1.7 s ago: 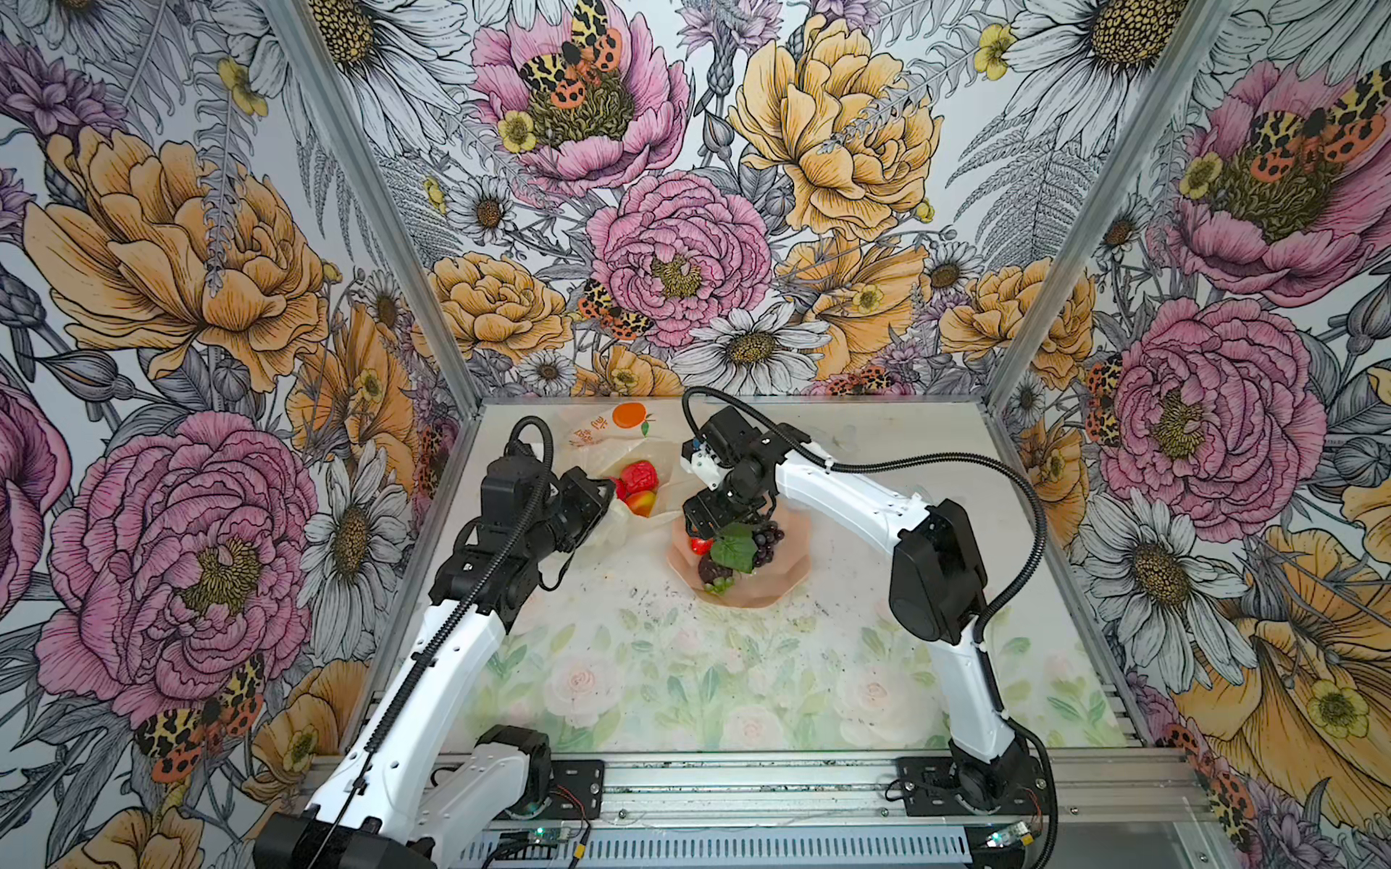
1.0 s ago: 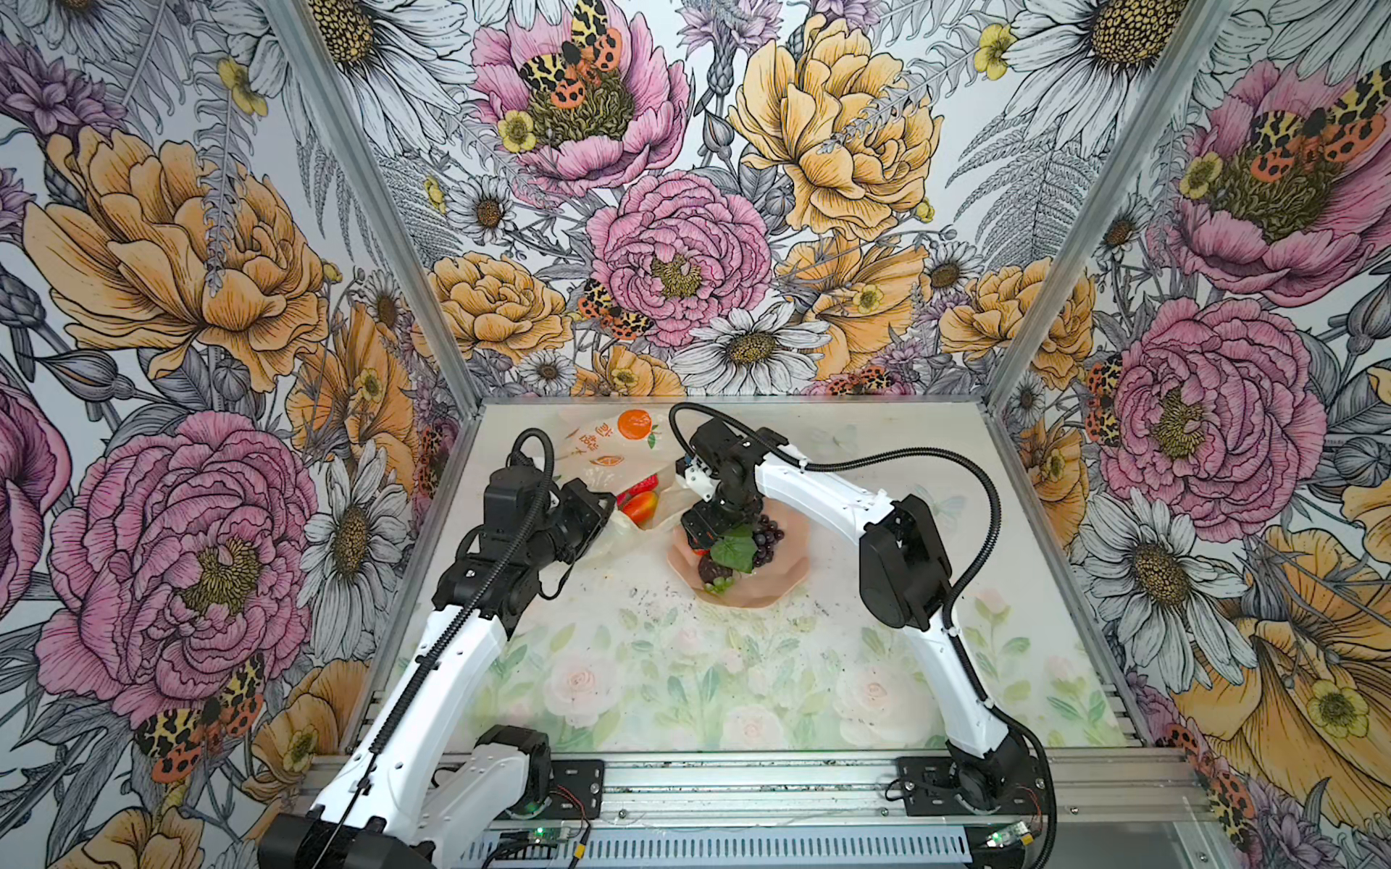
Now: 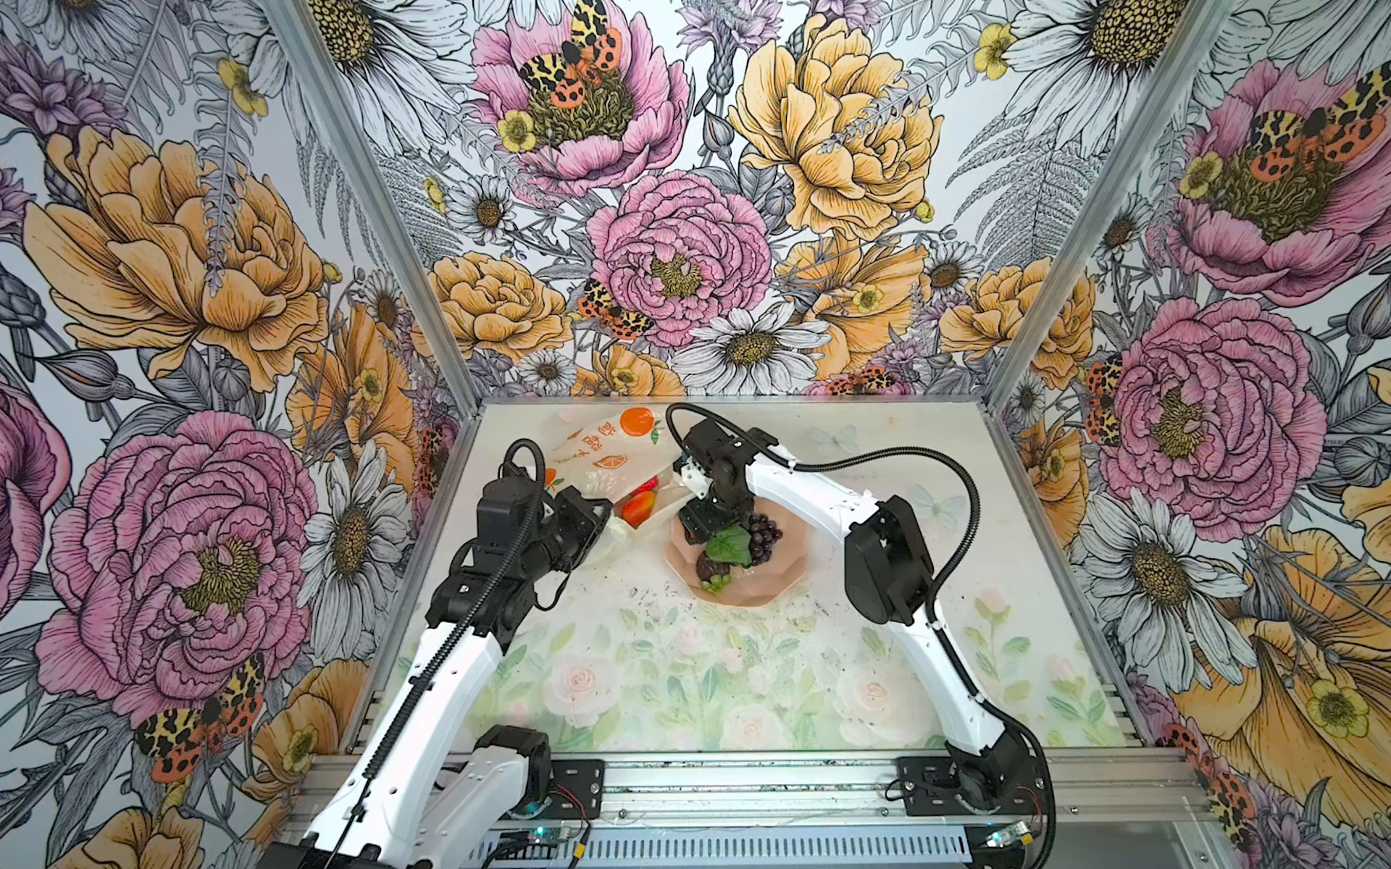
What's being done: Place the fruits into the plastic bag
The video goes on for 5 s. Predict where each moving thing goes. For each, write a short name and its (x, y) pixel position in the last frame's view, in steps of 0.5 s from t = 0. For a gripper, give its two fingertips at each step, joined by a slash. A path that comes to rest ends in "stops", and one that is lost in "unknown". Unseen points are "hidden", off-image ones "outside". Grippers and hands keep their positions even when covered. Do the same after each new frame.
small red strawberry: hidden hidden hidden (756, 493) (713, 458) (659, 483) (626, 477) (616, 485) (623, 500) stops
robot's left gripper: (609, 504)/(609, 503) (609, 504)/(609, 503) (616, 502)/(617, 501) (623, 496)/(624, 495) (622, 498)/(622, 497) (647, 510)/(647, 509) (663, 514)/(663, 513) (631, 507)/(632, 506) (620, 507)/(621, 506) stops
robot's right gripper: (690, 540)/(720, 522) (707, 523)/(738, 510) (726, 517)/(759, 511) (745, 499)/(777, 500) (693, 466)/(722, 472) (649, 490)/(677, 499) (616, 453)/(650, 469) (619, 451)/(654, 470) (665, 435)/(704, 446) (734, 517)/(780, 512) (717, 544)/(766, 542)

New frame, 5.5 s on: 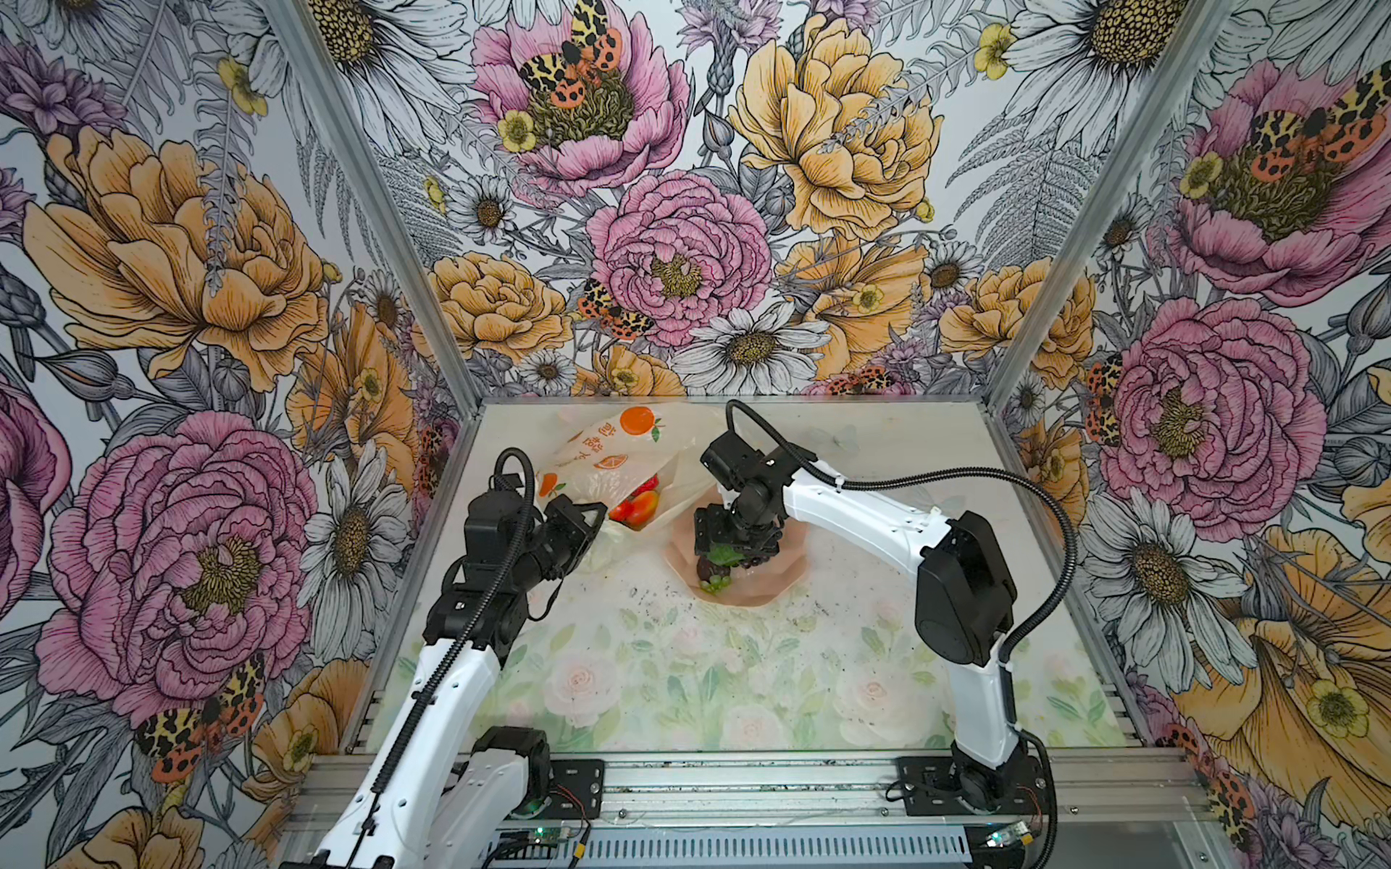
robot's right gripper: (697, 552)/(743, 554) (693, 548)/(740, 551) (694, 547)/(740, 550) (701, 535)/(745, 540) (692, 549)/(730, 555) (700, 562)/(747, 566) (739, 530)/(788, 536) (739, 536)/(782, 539) (740, 533)/(780, 535) (741, 537)/(775, 537) (735, 536)/(767, 535)

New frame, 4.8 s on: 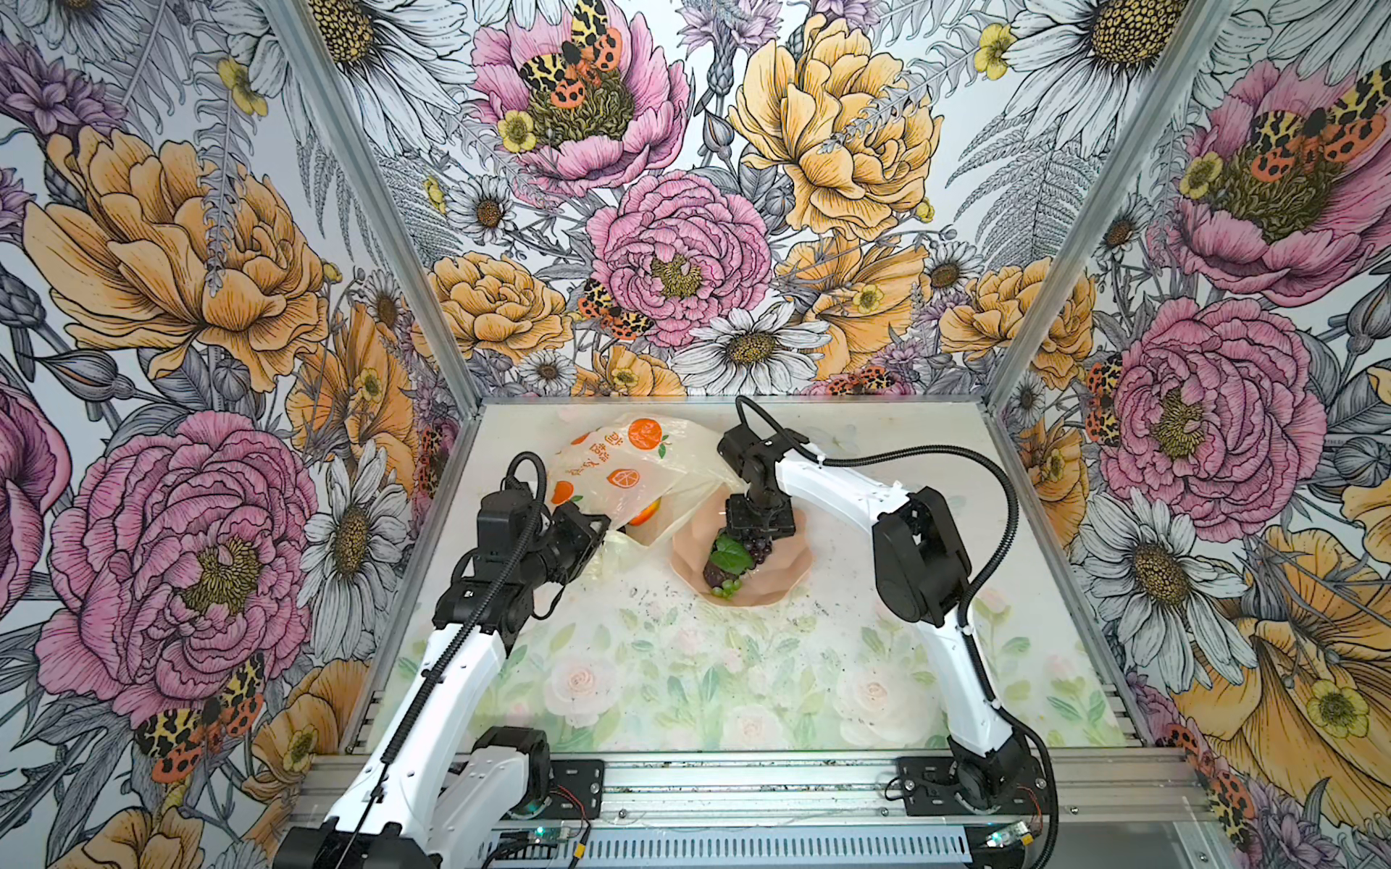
translucent plastic bag: (641, 476) (641, 476) (642, 476) (646, 475) (645, 473) (641, 467) (637, 458) (646, 445) (656, 441) (656, 449) (655, 455)
purple grapes with green leaf: (743, 547) (741, 550) (741, 549) (739, 532) (734, 507) (706, 487) (657, 498) (661, 496) (667, 469) stops
dark mangosteen: (722, 578) (726, 580) (729, 582) (737, 575) (748, 562) stops
robot's left gripper: (608, 520)/(608, 519) (610, 522)/(610, 521) (609, 520)/(609, 519) (610, 520)/(610, 520) (609, 513)/(609, 512) (624, 501)/(624, 500) (629, 490)/(630, 490) (678, 526)/(679, 525) (674, 536)/(675, 535) (667, 525)/(668, 525) (662, 517)/(662, 516)
robot's right gripper: (736, 538)/(772, 537) (733, 537)/(769, 537) (745, 539)/(763, 539) (752, 508)/(761, 509) (743, 490)/(750, 493) (714, 435)/(721, 439) (661, 481)/(667, 485) (651, 484)/(657, 489) (655, 435)/(660, 442) (654, 454)/(659, 461) (661, 452)/(666, 460)

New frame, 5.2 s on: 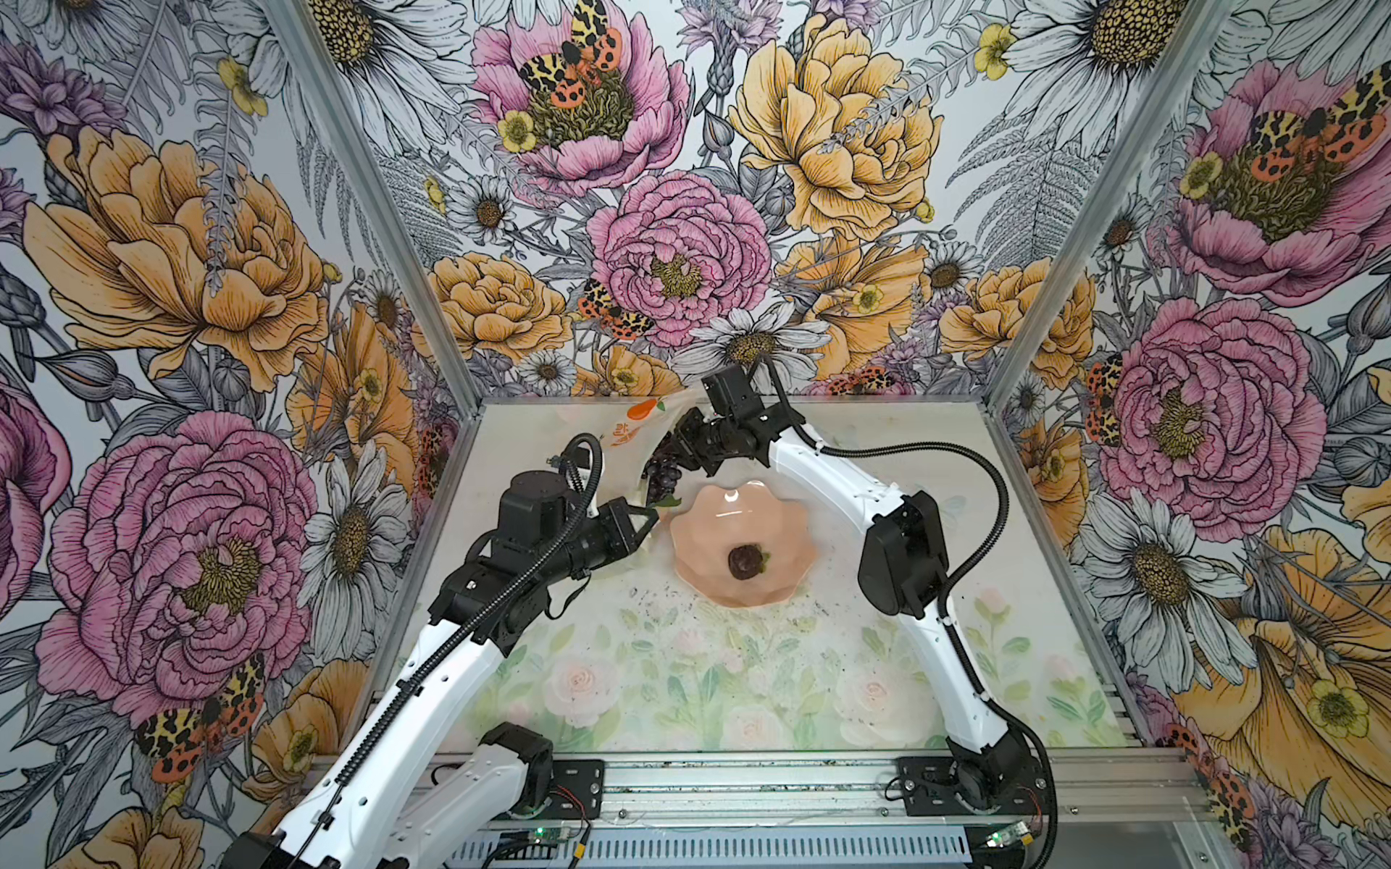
translucent plastic bag: (654, 456) (651, 452) (648, 452) (648, 461) (649, 466) (646, 476) stops
purple grapes with green leaf: (661, 476) (658, 439) (648, 439) (661, 433) (649, 432) (640, 476) (629, 506) (628, 517) (622, 498) (632, 514) (630, 508)
robot's left gripper: (655, 516)/(656, 515) (638, 526)/(639, 526) (618, 513)/(619, 512) (603, 507)/(604, 507) (609, 508)/(609, 508) (608, 492)/(608, 492) (588, 487)/(589, 486) (591, 489)/(591, 488) (601, 482)/(601, 481) (602, 476)/(602, 475) (588, 483)/(589, 482)
robot's right gripper: (661, 448)/(666, 456) (647, 388)/(651, 397) (646, 421)/(651, 430) (664, 425)/(670, 434) (653, 402)/(658, 412) (645, 474)/(651, 482) (618, 495)/(626, 500) (624, 514)/(631, 517) (609, 491)/(617, 493) (623, 497)/(635, 499) (629, 429)/(659, 446)

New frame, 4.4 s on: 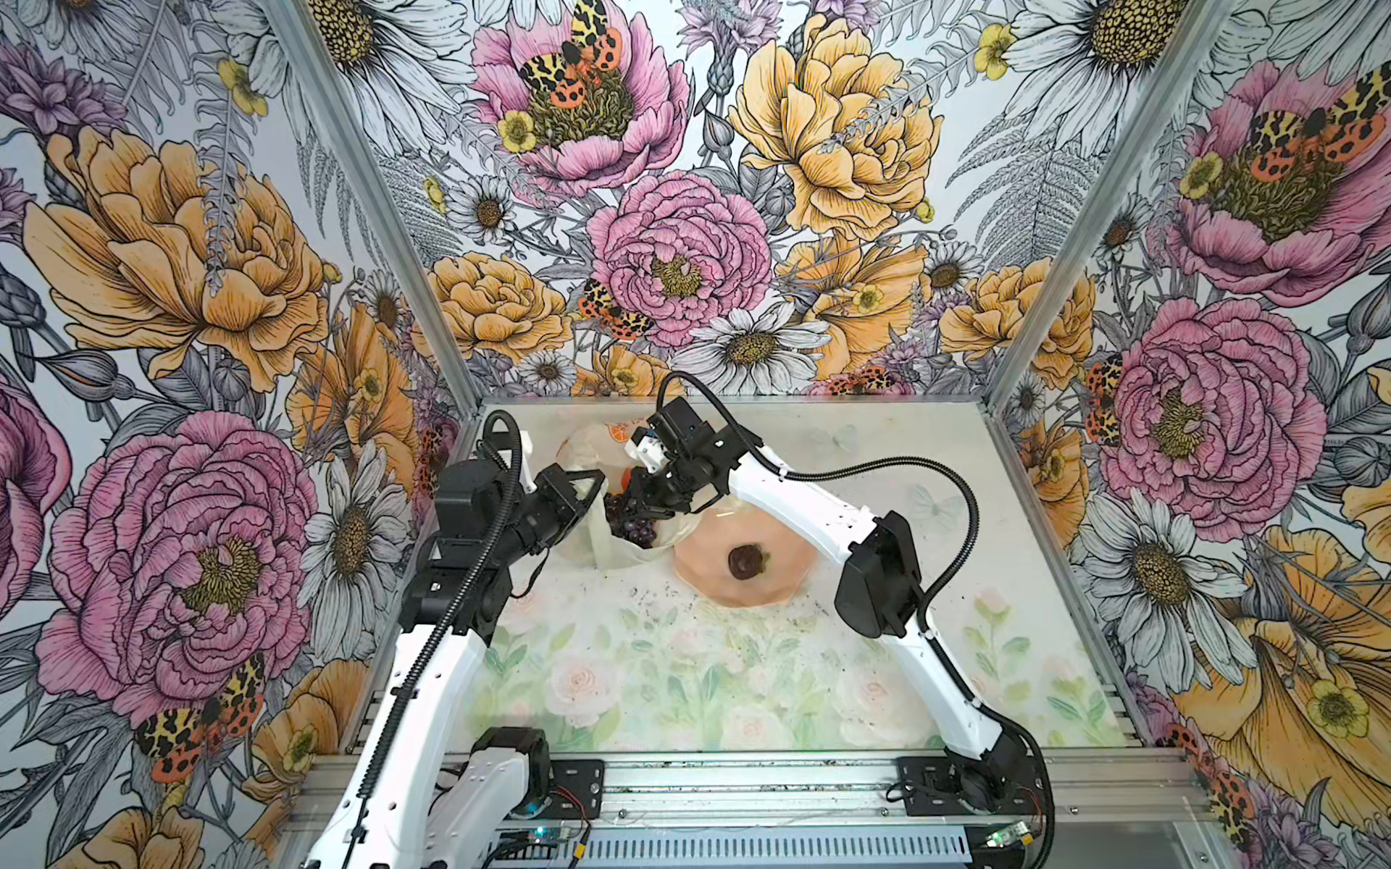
dark mangosteen: (748, 561) (748, 561) (748, 561) (748, 561) (748, 561) (748, 561) (748, 561) (748, 560) (746, 533) (694, 489) (657, 477)
robot's left gripper: (602, 476)/(602, 475) (589, 483)/(589, 482) (585, 482)/(585, 481) (584, 484)/(584, 483) (588, 493)/(588, 492) (588, 496)/(588, 495) stops
robot's right gripper: (620, 514)/(629, 515) (627, 428)/(657, 444) (633, 411)/(664, 427) (767, 500)/(810, 511) (731, 568)/(779, 560) (726, 564)/(771, 553) (729, 562)/(767, 552) (735, 559)/(764, 551) (743, 531)/(773, 531) (677, 473)/(703, 480) (643, 471)/(669, 479)

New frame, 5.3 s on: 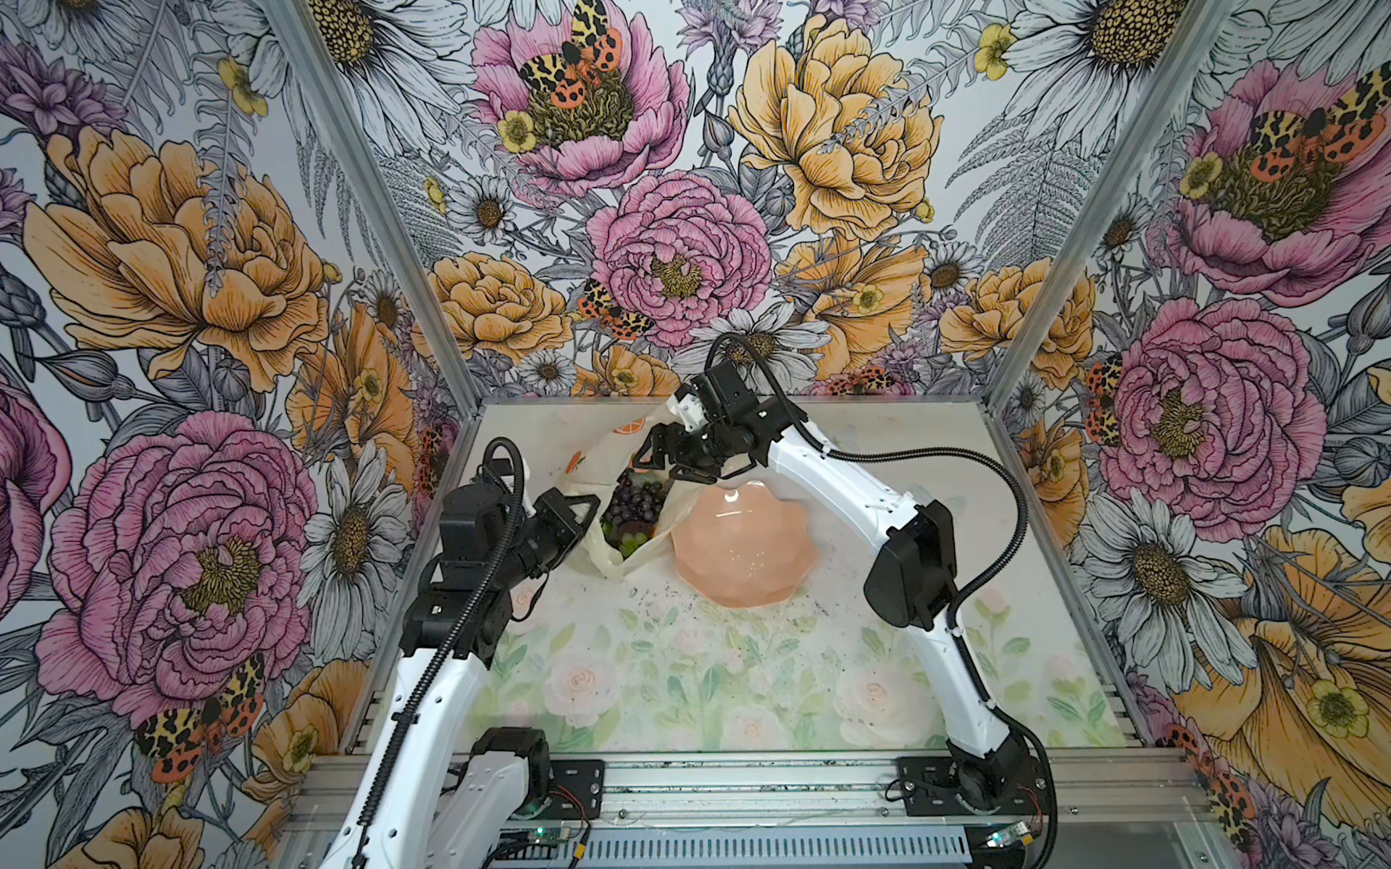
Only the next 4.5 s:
translucent plastic bag: (641, 484) (650, 491) (650, 487) (650, 484) (648, 484) (646, 461) (698, 408) (721, 423) (717, 439) (710, 450)
purple grapes with green leaf: (632, 517) (635, 517) (637, 515) (635, 513) (637, 513) (641, 480) (683, 428) (704, 439) (704, 452) (702, 457)
dark mangosteen: (648, 480) (648, 489) (648, 489) (648, 489) (648, 489) (632, 474) hidden hidden (680, 465) (675, 472)
robot's left gripper: (597, 501)/(598, 500) (598, 498)/(599, 497) (595, 487)/(596, 486) (591, 483)/(592, 482) (594, 480)/(595, 479) (583, 401)/(584, 400) (617, 334)/(618, 334) (639, 367)/(651, 354) (574, 406)/(614, 373) (493, 462)/(552, 433)
robot's right gripper: (635, 463)/(670, 474) (664, 418)/(706, 422) (740, 426)/(789, 425) (746, 418)/(794, 414) (728, 442)/(769, 436) (731, 362)/(732, 363) (772, 324)/(773, 324) (762, 346)/(789, 357) (847, 354)/(897, 374) (927, 409)/(987, 431)

